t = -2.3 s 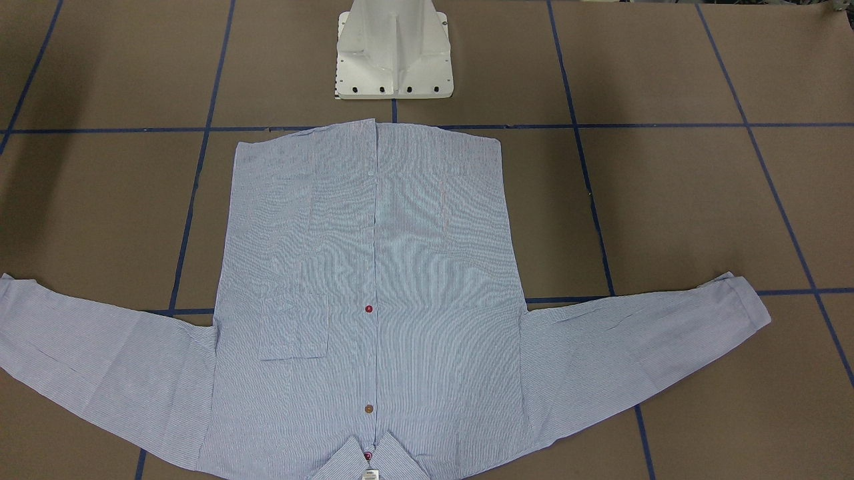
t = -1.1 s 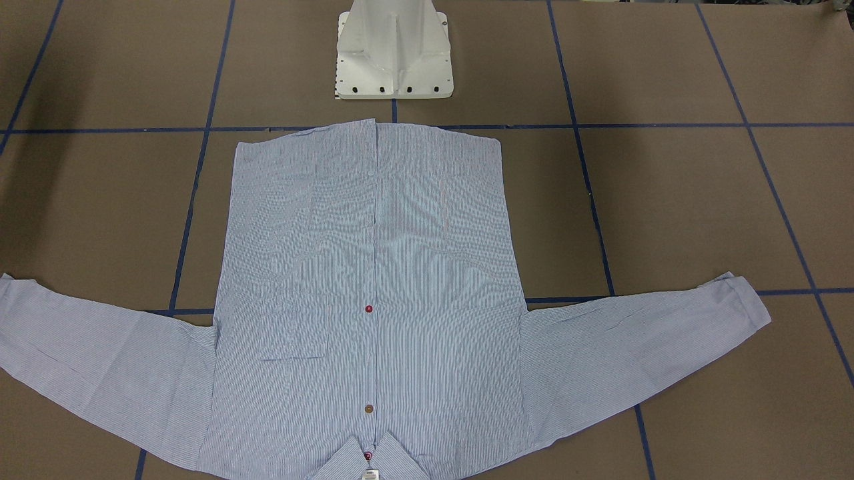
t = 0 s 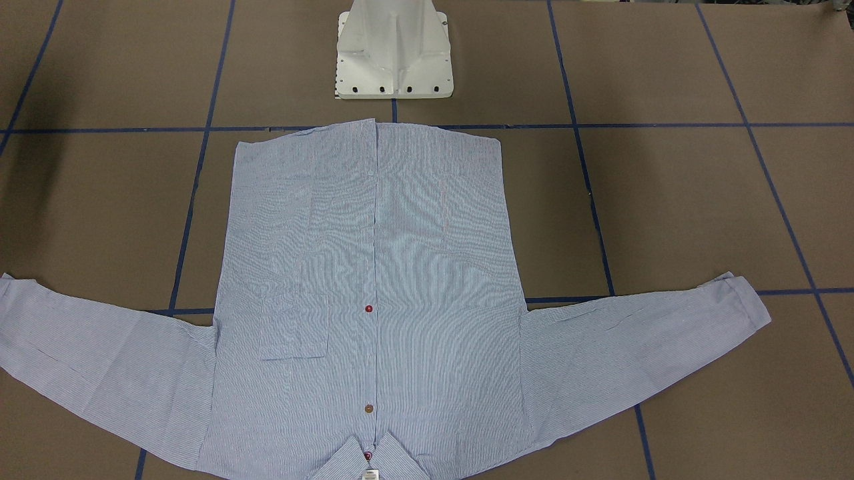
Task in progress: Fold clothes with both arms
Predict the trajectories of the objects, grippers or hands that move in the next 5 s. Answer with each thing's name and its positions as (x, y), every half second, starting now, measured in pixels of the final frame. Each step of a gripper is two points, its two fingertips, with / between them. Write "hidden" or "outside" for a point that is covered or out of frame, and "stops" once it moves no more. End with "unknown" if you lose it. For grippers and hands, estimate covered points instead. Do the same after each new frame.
light blue striped shirt: (375, 320) (375, 320) (375, 320) (375, 320) (379, 320) (384, 320) (388, 320) (399, 318) (411, 315) (416, 314) (421, 313)
robot's right gripper: outside outside outside (9, 291)/outside (9, 291)/outside (15, 291)/(14, 291) (72, 334)/(70, 334) (249, 355)/(248, 355) (413, 334)/(412, 334) (480, 321)/(478, 321) (489, 319)/(465, 318)

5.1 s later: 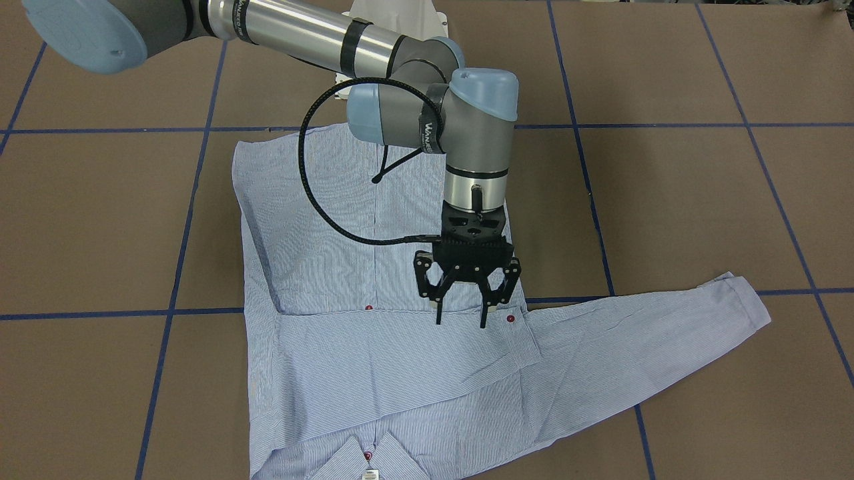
light blue striped shirt: (422, 313) (422, 313) (422, 313) (422, 313) (422, 313) (422, 313) (422, 313) (415, 312) (407, 311) (395, 308) (393, 308)
robot's left gripper: outside outside outside/(822, 245) (809, 282)/(770, 275) (761, 289)/(736, 287) (757, 291)/(734, 290) (742, 292)/(733, 292) (699, 285)/(698, 285) (581, 287)/(580, 287) (454, 289)/(453, 289) (385, 302)/(384, 302)
robot's right gripper: (477, 327)/(438, 323) (350, 359)/(282, 354) (120, 333)/(35, 346) (21, 294)/outside (16, 287)/outside (15, 287)/outside (16, 287)/outside (17, 284)/outside (13, 279)/outside (11, 273)/outside (10, 273)/outside

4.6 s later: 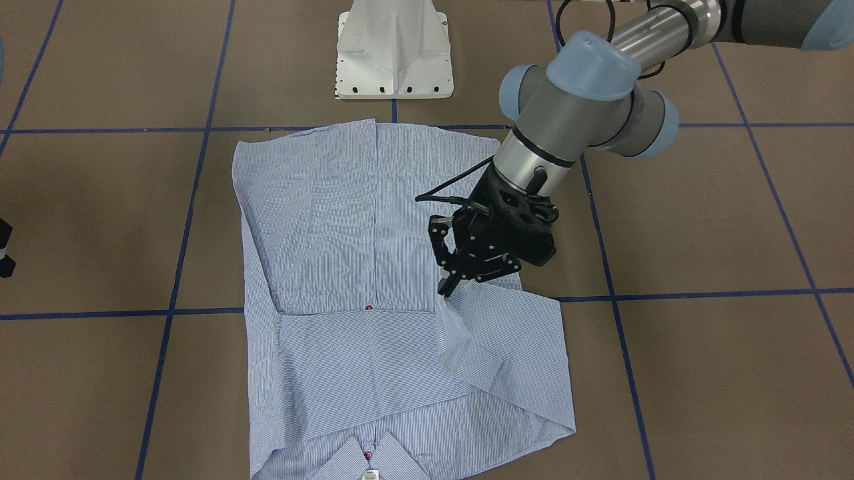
robot's left gripper: (444, 292)/(443, 291) (378, 302)/(378, 302) (334, 282)/(334, 282) (313, 276)/(312, 276) (316, 266)/(281, 256) (356, 243)/(304, 222) (447, 196)/(400, 171) (515, 167)/(469, 145) (504, 141)/(463, 130) (498, 138)/(460, 131) (500, 142)/(464, 136)
robot's right gripper: (11, 273)/outside (10, 273)/outside (10, 272)/outside (10, 273)/outside (21, 268)/outside (143, 224)/(76, 229) (236, 177)/(184, 178) (229, 148)/(185, 148) (233, 135)/(191, 134) stops

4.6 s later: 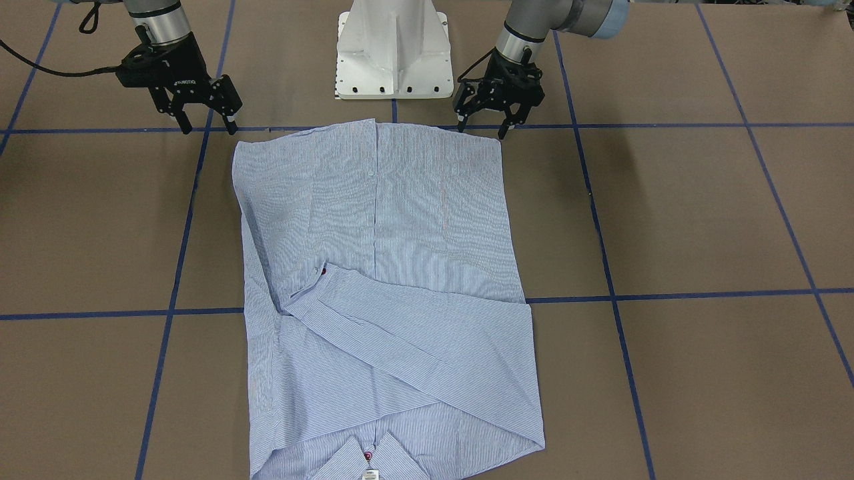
robot's left gripper: (498, 139)/(461, 132) (501, 142)/(465, 136) (504, 145)/(469, 140) (503, 148)/(470, 144) (498, 151)/(476, 148) (488, 150)/(486, 149) (486, 148)/(485, 148) (483, 144)/(483, 144) stops
robot's right gripper: (233, 134)/(191, 134) (232, 135)/(190, 134) (233, 134)/(191, 134) (233, 134)/(191, 134) (233, 134)/(191, 134) (233, 134)/(191, 134) (237, 133)/(196, 132) (244, 134)/(207, 132) (251, 142)/(222, 141) (257, 152)/(233, 151) (253, 153)/(232, 152)

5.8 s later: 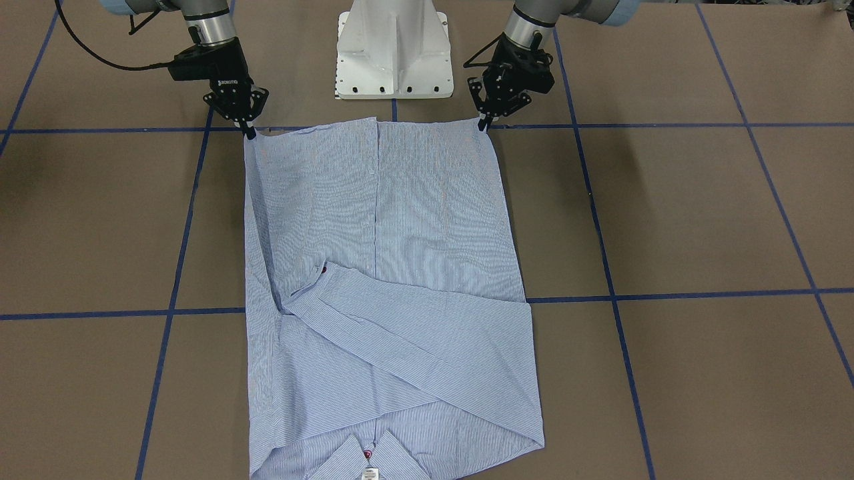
light blue striped shirt: (388, 304) (401, 223) (411, 212) (419, 253) (423, 271) (427, 286) (428, 294) (430, 300) (432, 306) stops
robot's left gripper: (482, 129)/(481, 129) (502, 41)/(501, 41) (510, 40)/(509, 40) (513, 122)/(512, 122) (544, 212)/(543, 212) (560, 291)/(559, 291) (583, 321)/(582, 321) (602, 331)/(601, 331) (608, 329)/(585, 323) (613, 297)/(563, 278) (580, 253)/(538, 236)
robot's right gripper: (251, 139)/(250, 139) (236, 86)/(235, 86) (246, 90)/(245, 90) (290, 189)/(289, 189) (290, 268)/(289, 268) (309, 342)/(308, 341) (291, 366)/(290, 365) (290, 371)/(289, 371) (303, 378)/(273, 371) (298, 377)/(244, 368) (293, 371)/(239, 363)

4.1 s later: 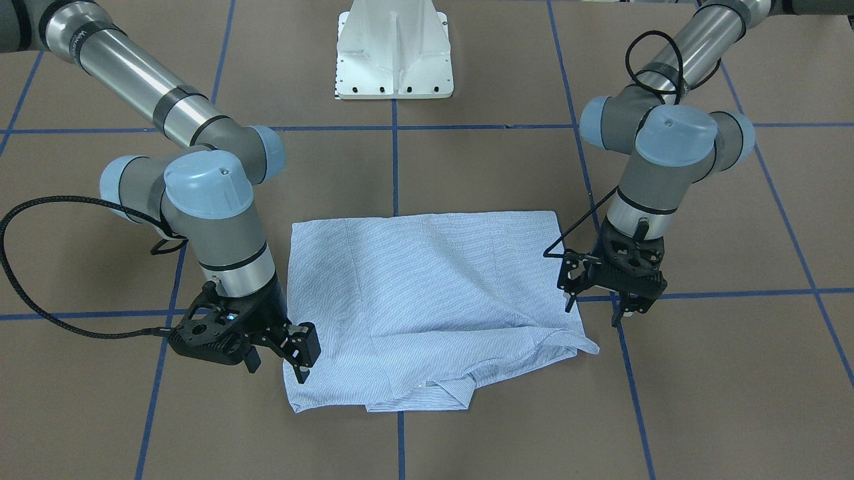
light blue striped shirt: (432, 308) (432, 308) (432, 308) (432, 308) (432, 308) (445, 310) (462, 312) (470, 336) (478, 360) (485, 370) (487, 372)
robot's left gripper: (610, 323)/(573, 312) (601, 281)/(553, 263) (580, 249)/(541, 233) (562, 237)/(530, 222) (543, 227)/(524, 218) (550, 220)/(549, 220) (590, 273)/(589, 273) (605, 381)/(604, 380) (631, 454)/(625, 451) (674, 417)/(618, 393) (683, 399)/(624, 372)
robot's right gripper: (301, 378)/(263, 370) (297, 376)/(243, 367) (293, 371)/(239, 362) (295, 369)/(241, 361) (295, 368)/(242, 361) (296, 368)/(243, 360) (321, 348)/(268, 343) (347, 325)/(295, 322) (366, 310)/(314, 308) (366, 306)/(319, 293) (384, 294)/(344, 275)

